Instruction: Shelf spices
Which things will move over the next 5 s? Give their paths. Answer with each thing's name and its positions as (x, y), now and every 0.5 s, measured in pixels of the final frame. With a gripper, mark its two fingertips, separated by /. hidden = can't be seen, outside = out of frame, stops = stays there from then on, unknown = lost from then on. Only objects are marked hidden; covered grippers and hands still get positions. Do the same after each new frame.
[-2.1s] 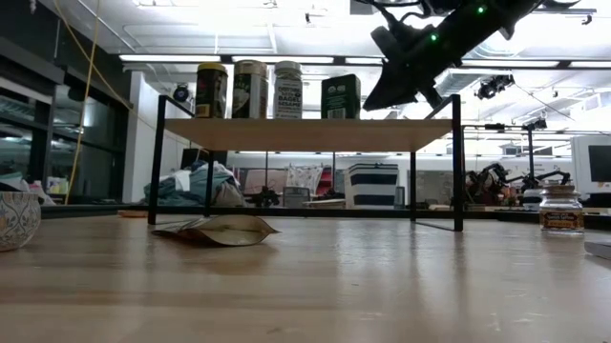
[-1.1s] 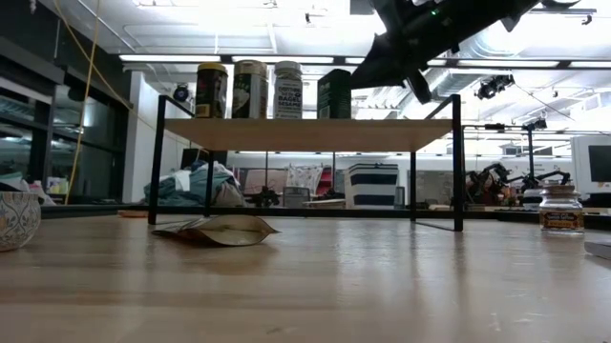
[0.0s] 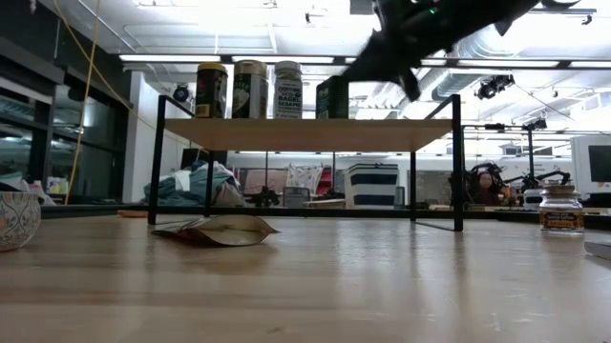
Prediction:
robot's right gripper: (335, 76)/(335, 76) (351, 108)/(351, 108) (344, 99)/(344, 99) (339, 91)/(339, 91) (331, 79)/(331, 79) (368, 1)/(368, 1) (596, 31)/(584, 47) (581, 129)/(554, 132) (586, 166)/(561, 169) (553, 198)/(540, 191) (521, 170)/(520, 171)

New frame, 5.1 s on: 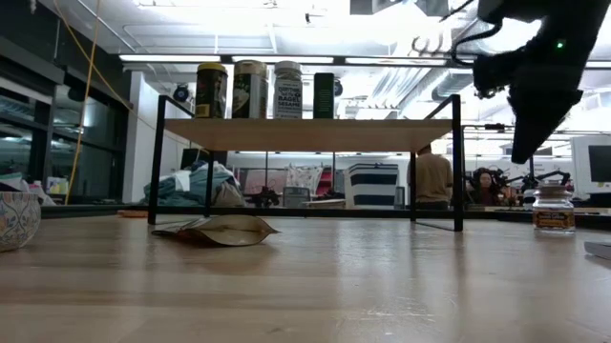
small glass saffron jar: (554, 210) (554, 210) (553, 210) (535, 168) (481, 85) (378, 90) (371, 107) stops
robot's left gripper: outside outside outside outside outside outside outside outside outside outside (129, 108)/(80, 75)
robot's right gripper: (514, 164)/(515, 165) (523, 186)/(549, 186) (528, 206)/(558, 202) (553, 204)/(563, 200) (476, 71)/(488, 77) (376, 83)/(384, 85) (365, 110)/(371, 110) (369, 107)/(374, 108) (350, 65)/(356, 69) outside/(345, 12) (435, 47)/(427, 57)

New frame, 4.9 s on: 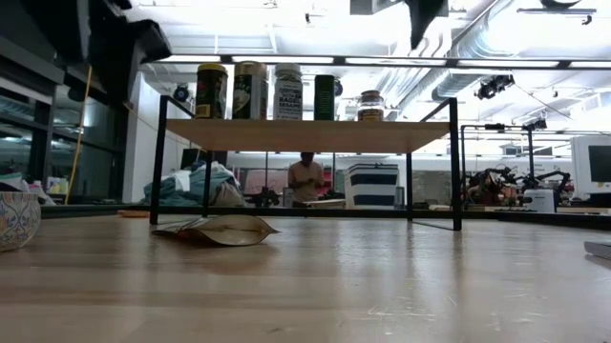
foil spice pouch: (218, 231) (218, 231) (219, 230) (230, 230) (241, 187) (242, 15) (272, 2) hidden hidden hidden (369, 3)
robot's left gripper: (120, 97)/(75, 59) (141, 169)/(82, 163) (178, 222)/(127, 224) (187, 245)/(144, 250) (175, 218)/(174, 218) (165, 21)/(165, 21) (261, 1)/(261, 1) outside outside outside outside
robot's right gripper: (413, 31)/(408, 44) (538, 90)/(524, 98) (554, 62)/(559, 91) (529, 63)/(545, 90) (502, 59)/(519, 86) outside outside outside outside outside outside

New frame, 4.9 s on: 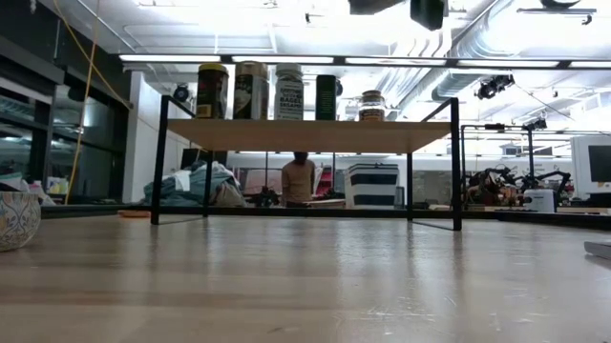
dark can with yellow lid: (212, 92) (212, 92) (212, 92) (212, 92) (212, 92) (212, 92) (212, 92) (213, 92) (248, 92) stops
green-label shaker with beige lid: (251, 91) (251, 91) (251, 91) (251, 91) (251, 91) (251, 91) (251, 91) (251, 91) (280, 92) stops
bagel sesame seasoning jar: (289, 93) (289, 93) (289, 93) (289, 93) (289, 93) (289, 93) (289, 93) (289, 93) (309, 92) stops
robot's left gripper: outside outside outside outside outside (156, 62)/(162, 60) (197, 96)/(197, 96) (202, 107)/(202, 107) (237, 116)/(237, 116) (223, 29)/(224, 28) outside

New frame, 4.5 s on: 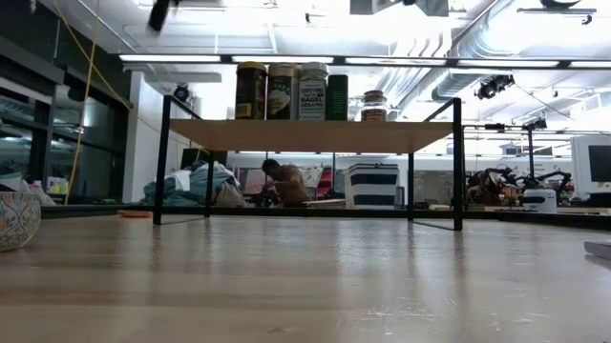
foil spice pouch: hidden hidden hidden hidden hidden (198, 63) (207, 87) (212, 87) stops
robot's left gripper: (223, 29)/(224, 28) outside outside outside outside (198, 39)/(199, 38) (211, 73)/(212, 72) (219, 71)/(220, 71) (219, 71)/(231, 73) (214, 46)/(233, 50) outside

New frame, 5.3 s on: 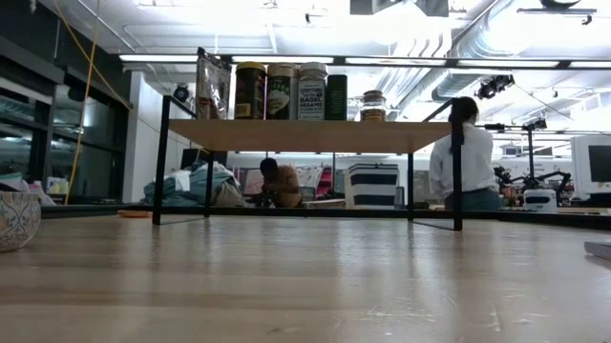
robot's left gripper: outside outside (154, 60)/(154, 60) (173, 80)/(173, 80) (176, 80)/(176, 80) (172, 85)/(172, 85) (173, 85)/(173, 85) (172, 93)/(172, 93) (175, 104)/(175, 104) (172, 118)/(172, 118) (170, 118)/(170, 118)
robot's right gripper: outside outside outside (472, 5)/(472, 5) (447, 52)/(447, 52) (450, 99)/(450, 99) (461, 79)/(461, 79) (466, 89)/(466, 89) (448, 117)/(448, 117) (455, 114)/(455, 114) (459, 114)/(459, 114)

